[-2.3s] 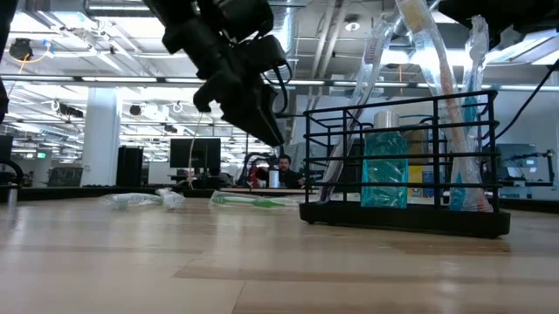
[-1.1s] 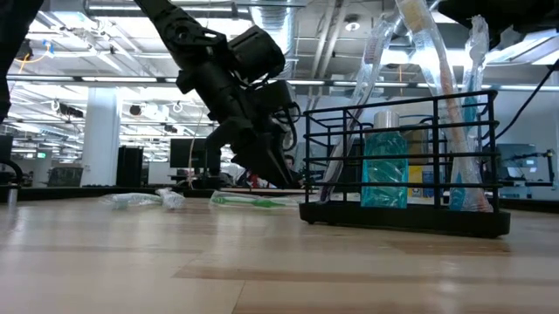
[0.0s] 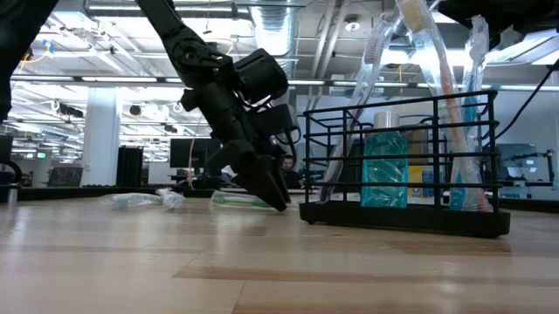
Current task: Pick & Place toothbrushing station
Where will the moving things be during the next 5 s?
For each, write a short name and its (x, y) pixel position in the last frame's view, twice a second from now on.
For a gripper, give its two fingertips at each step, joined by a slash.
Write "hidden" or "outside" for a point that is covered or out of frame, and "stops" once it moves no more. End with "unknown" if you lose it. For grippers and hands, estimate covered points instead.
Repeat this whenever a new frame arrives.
wrapped green toothbrush: (258, 201) (255, 201) (253, 186) (255, 137) (257, 89) (265, 51) (275, 31) (287, 26) (287, 21) (285, 9) (324, 17)
robot's left gripper: (288, 208)/(283, 211) (287, 209)/(286, 209) (290, 185)/(290, 185) (287, 121)/(287, 121) (281, 68)/(281, 67) (288, 9)/(288, 9) outside outside outside outside outside

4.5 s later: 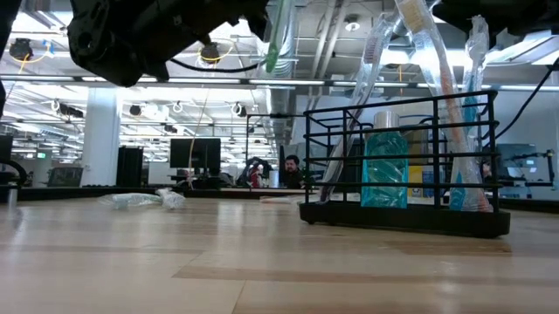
wrapped green toothbrush: (285, 9) (324, 17) (335, 23) (347, 36) (354, 46) (355, 47) (353, 55) (347, 72) (340, 88) (332, 102) (327, 110)
robot's left gripper: outside outside outside outside outside outside outside (363, 29)/(363, 26) (359, 39)/(359, 37) (341, 68)/(341, 65) (334, 84)/(333, 82)

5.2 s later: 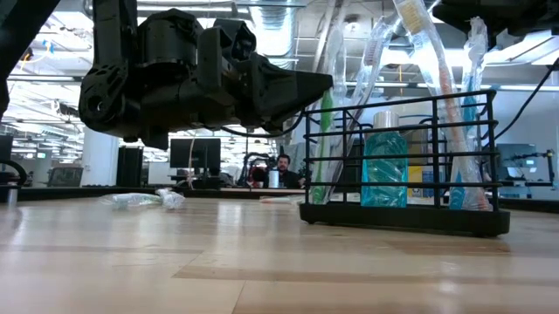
wrapped green toothbrush: (328, 110) (346, 114) stops
robot's left gripper: (334, 84)/(333, 82) (298, 63)/(293, 55) (251, 97)/(252, 91) (220, 135)/(221, 133) (225, 121)/(225, 116) (223, 94)/(221, 87) (203, 115)/(198, 111) (184, 165)/(172, 169) (184, 169)/(172, 173) (174, 181)/(161, 185) (179, 184)/(166, 188)
robot's right gripper: (441, 3)/(434, 13) (441, 3)/(434, 13) (441, 3)/(434, 13) (441, 3)/(434, 13) (441, 3)/(434, 13) (441, 4)/(434, 14) (436, 8)/(429, 18) (434, 14)/(427, 24) stops

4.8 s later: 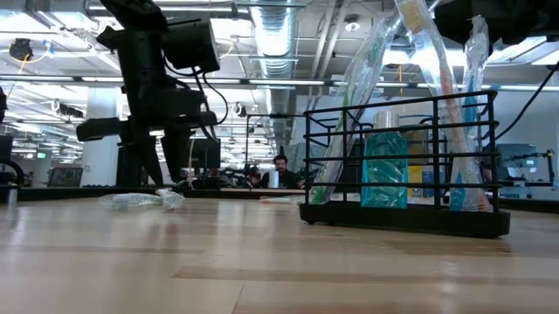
wrapped purple toothbrush: (170, 199) (170, 199) (174, 199) (177, 198) (185, 184) (199, 147) (216, 114) (232, 84) (247, 53) (263, 25) (288, 20)
robot's left gripper: (175, 181)/(162, 185) (174, 199)/(160, 203) (176, 199)/(167, 202) (174, 200)/(174, 200) (178, 195)/(178, 195) (209, 127)/(209, 127) (227, 89)/(227, 89) (249, 44)/(249, 44) outside outside outside

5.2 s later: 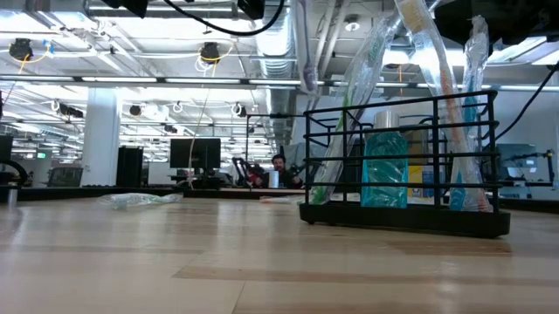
wrapped purple toothbrush: (299, 17) (314, 26) (322, 49) (324, 72) (330, 94) (334, 102) (339, 103) stops
robot's left gripper: outside outside outside (327, 4)/(327, 4) (338, 54)/(338, 54) (340, 59)/(340, 59) (339, 41)/(336, 34) (333, 47)/(331, 40) (306, 105)/(307, 104) (288, 137)/(290, 137) (275, 163)/(277, 164)

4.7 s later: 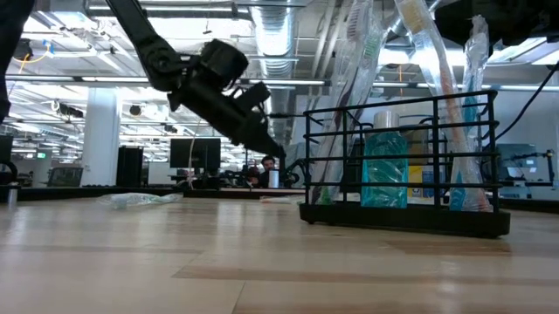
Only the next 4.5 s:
robot's left gripper: (283, 157)/(285, 157) (274, 166)/(275, 167) (280, 183)/(282, 184) (283, 189)/(285, 190) (285, 185)/(286, 186) (272, 181)/(272, 182) (280, 191)/(279, 193) (281, 196)/(281, 198) (279, 196)/(278, 199) (274, 199)/(274, 201)
robot's right gripper: (434, 19)/(428, 28) (434, 19)/(428, 28) (433, 22)/(427, 31) (432, 32)/(426, 40) stops

